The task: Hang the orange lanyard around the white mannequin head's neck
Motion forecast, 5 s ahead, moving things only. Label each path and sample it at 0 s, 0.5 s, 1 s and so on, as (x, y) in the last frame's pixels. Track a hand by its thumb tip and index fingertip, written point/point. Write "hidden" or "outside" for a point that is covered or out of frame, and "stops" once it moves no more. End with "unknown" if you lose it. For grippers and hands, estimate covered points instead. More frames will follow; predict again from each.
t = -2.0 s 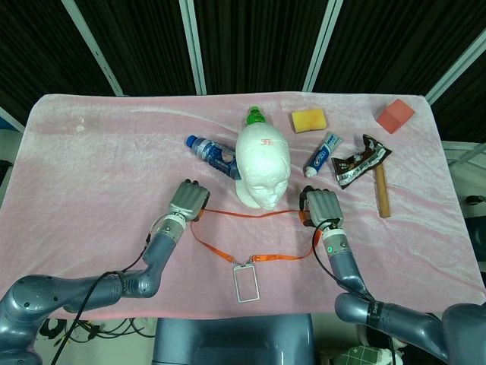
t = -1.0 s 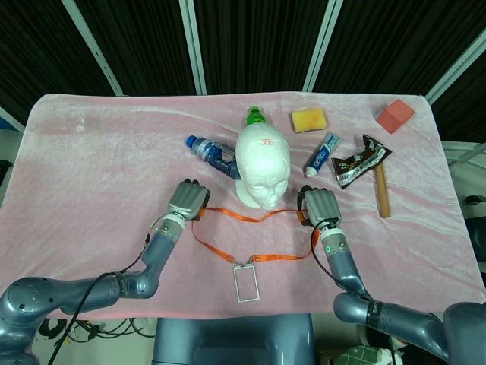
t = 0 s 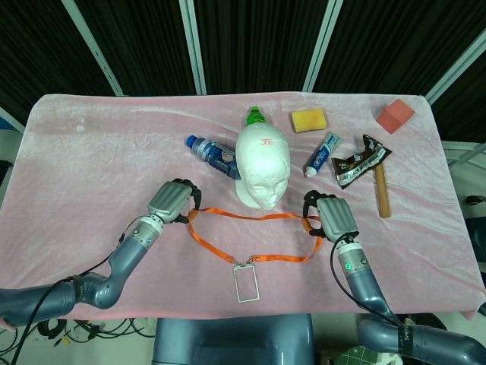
orange lanyard with badge holder: (252, 248) (253, 245) (251, 229) (252, 195) (255, 178) (256, 171) (253, 167) (250, 162) (247, 158) stops
left robot hand: (196, 211)/(197, 208) (205, 205)/(205, 203) (213, 191)/(213, 188) (207, 166)/(206, 163) (208, 158)/(207, 155) (210, 148)/(210, 145) (212, 137)/(211, 134) (209, 128)/(208, 126) (202, 121)/(201, 118) (199, 123)/(197, 121) (200, 132)/(199, 129)
right robot hand: (304, 219)/(305, 217) (299, 206)/(301, 203) (297, 179)/(299, 176) (311, 153)/(311, 151) (323, 136)/(324, 134) (319, 122)/(320, 120) (308, 113)/(309, 111) (302, 108)/(304, 106) (301, 104)/(303, 101) (301, 109)/(304, 106) (303, 114)/(305, 112)

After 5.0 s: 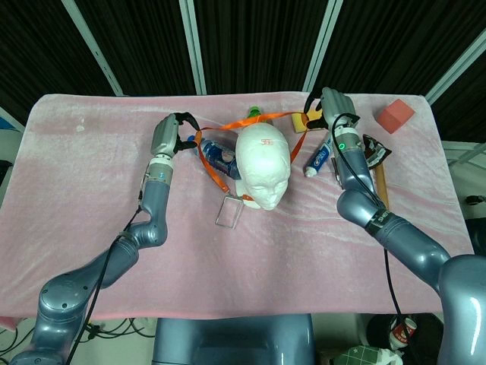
orange lanyard with badge holder: (246, 159) (247, 163) (247, 176) stops
left robot hand: (200, 132)/(199, 129) (198, 135)/(197, 132) (213, 147)/(204, 108) (204, 149)/(199, 101) (124, 188)/(125, 138) (61, 243)/(58, 193) (60, 260)/(55, 213) (56, 261)/(47, 213) (52, 258)/(42, 210) (50, 256)/(37, 208) (49, 254)/(35, 207)
right robot hand: (303, 114)/(305, 112) (306, 118)/(308, 116) (303, 126)/(313, 86) (349, 116)/(369, 76) (411, 154)/(425, 113) (398, 217)/(396, 184) (329, 255)/(317, 231) (275, 259)/(259, 241) (249, 246)/(236, 226) (242, 242)/(231, 222) (240, 244)/(230, 227)

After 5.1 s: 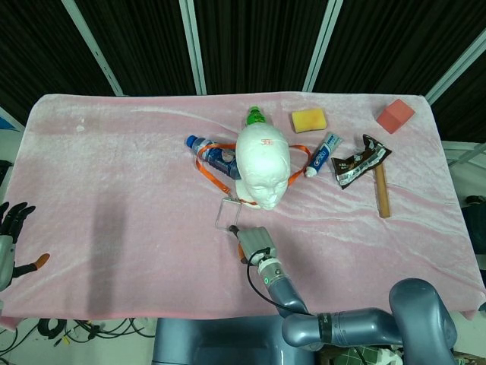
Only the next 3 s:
orange lanyard with badge holder: (248, 179) (248, 183) (251, 193) (255, 197) stops
left robot hand: (49, 254)/(35, 207) (48, 253)/(33, 206) (47, 253)/(32, 206) (46, 253)/(30, 206) (43, 252)/(28, 205) (49, 255)/(35, 207) (58, 262)/(49, 214)
right robot hand: (239, 244)/(230, 229) (241, 246)/(232, 234) (253, 251)/(247, 249) (267, 255)/(262, 253) (282, 255)/(276, 255) (300, 240)/(292, 204) (383, 228)/(393, 181)

